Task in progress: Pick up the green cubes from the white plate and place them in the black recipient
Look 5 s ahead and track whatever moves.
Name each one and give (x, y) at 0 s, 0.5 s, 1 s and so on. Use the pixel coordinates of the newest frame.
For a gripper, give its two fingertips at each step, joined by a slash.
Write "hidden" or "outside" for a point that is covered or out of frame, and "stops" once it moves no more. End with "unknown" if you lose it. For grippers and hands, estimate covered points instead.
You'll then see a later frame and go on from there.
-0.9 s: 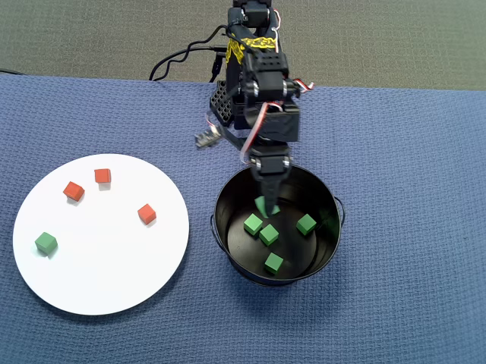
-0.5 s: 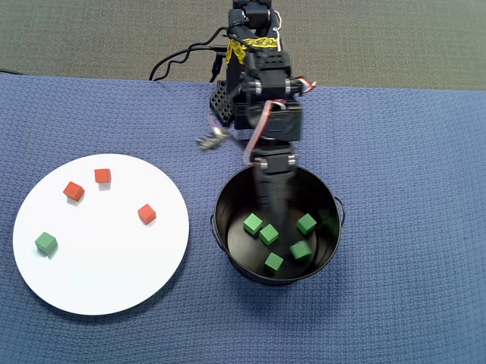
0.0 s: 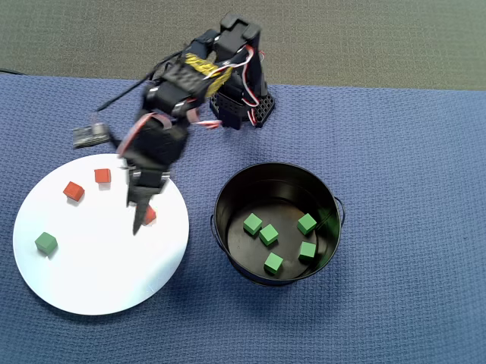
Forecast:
green cube: (46, 243) (46, 243) (46, 243) (46, 243) (46, 243) (46, 243) (46, 243) (46, 243) (46, 241) (44, 226) (90, 193)
gripper: (126, 213)/(131, 230) (58, 207)/(75, 225) (35, 214)/(52, 232) (32, 221)/(49, 238) (38, 234)/(55, 250) (42, 238)/(59, 255) (37, 242)/(54, 258) (35, 244)/(47, 256) (37, 243)/(39, 245) (36, 235)/(38, 238) (77, 187)/(78, 189)

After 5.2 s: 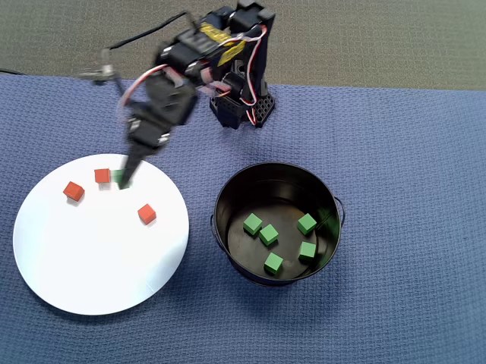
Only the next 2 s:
green cube: (121, 178) (227, 201) (254, 219) (251, 255) (250, 263)
gripper: (129, 183)/(129, 184) (247, 204)/(247, 205) (256, 213)/(256, 215) (260, 195)/(263, 204) (245, 162)/(245, 163)

